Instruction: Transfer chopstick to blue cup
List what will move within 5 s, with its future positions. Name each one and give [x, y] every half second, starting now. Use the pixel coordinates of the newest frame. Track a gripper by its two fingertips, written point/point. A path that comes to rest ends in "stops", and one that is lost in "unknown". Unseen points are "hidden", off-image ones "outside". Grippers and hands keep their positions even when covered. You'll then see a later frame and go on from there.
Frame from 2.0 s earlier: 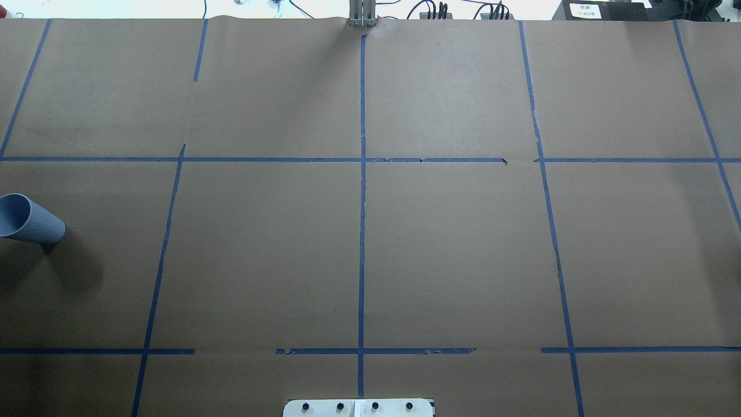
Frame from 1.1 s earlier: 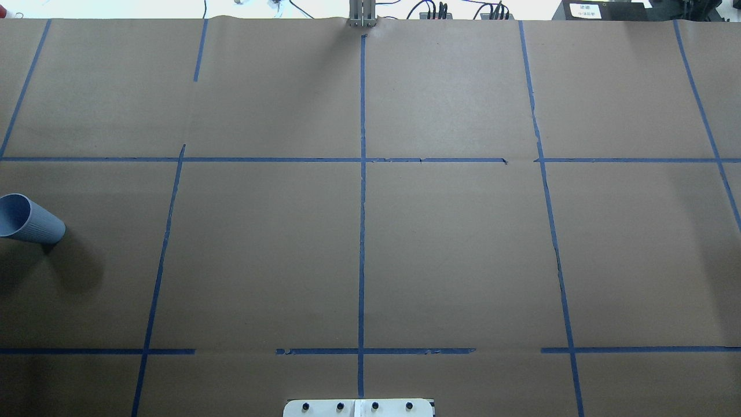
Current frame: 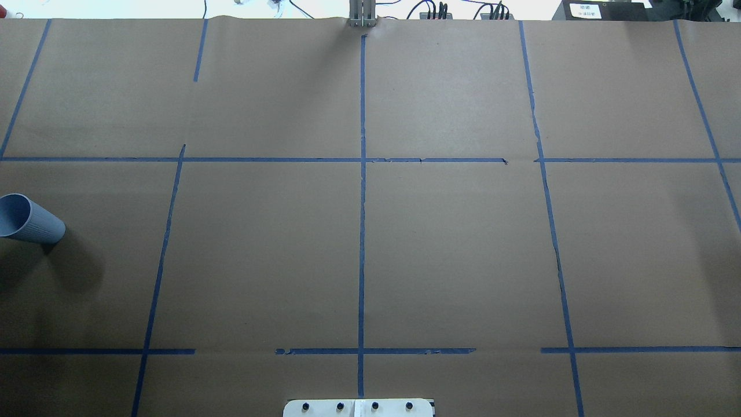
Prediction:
blue cup: [29, 219] [29, 219] [29, 219] [40, 214] [145, 174] [322, 211] [348, 216] [363, 220] stops
robot's left gripper: outside outside outside/[8, 223] [7, 216]/[18, 216] [150, 178]/[152, 177] [303, 216]/[306, 215] [339, 224]/[341, 224] [341, 225]/[349, 223] [326, 210]/[367, 197] [282, 174]/[329, 152] [226, 159]/[272, 134]

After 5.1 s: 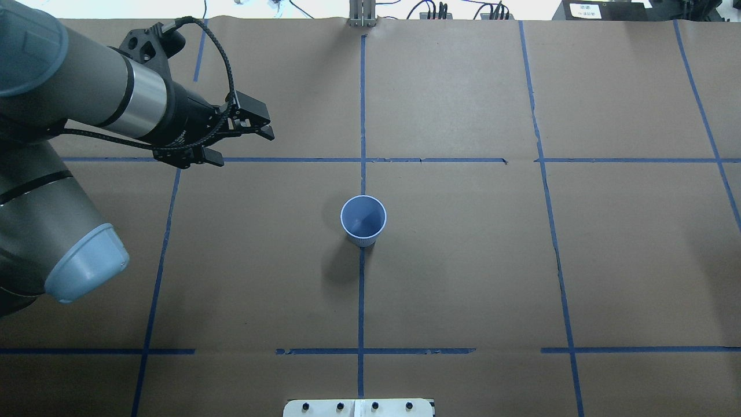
pink chopstick: hidden hidden hidden hidden hidden hidden hidden hidden hidden [689, 149] [554, 138]
robot's left gripper: [224, 159]/[269, 135] [218, 161]/[263, 137] [217, 161]/[263, 137] [217, 160]/[262, 136] [217, 160]/[262, 136] [217, 160]/[262, 136] [218, 161]/[263, 137] [218, 162]/[263, 138] [217, 161]/[262, 137] [214, 160]/[259, 136] [197, 160]/[241, 136]
robot's right gripper: outside outside outside outside outside outside outside outside outside outside [571, 131]/[576, 134]

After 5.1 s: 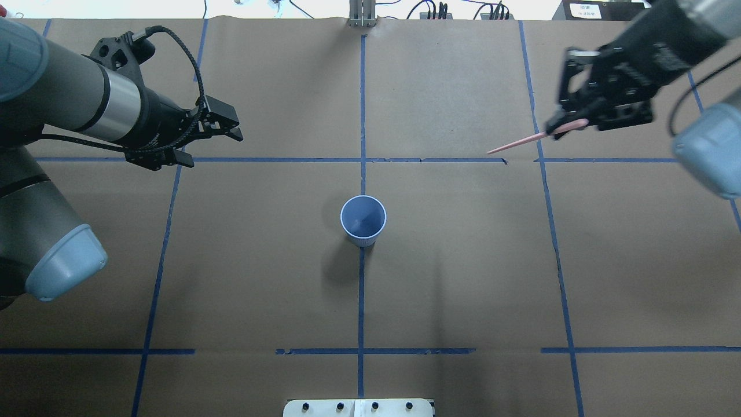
pink chopstick: [537, 137] [434, 154] [385, 176] [366, 202] [349, 224] [345, 229] stops
robot's left gripper: [194, 161]/[238, 137] [185, 160]/[229, 136] [186, 161]/[230, 137] [186, 161]/[230, 137] [183, 160]/[227, 137] [142, 167]/[189, 152] [32, 151]/[84, 158] outside outside outside outside
robot's right gripper: [550, 133]/[555, 136] [417, 150]/[421, 153] [376, 179]/[381, 183] [370, 189]/[376, 194] [363, 166]/[397, 196] [456, 105]/[499, 138] [587, 95]/[630, 108] [713, 93]/outside outside outside outside

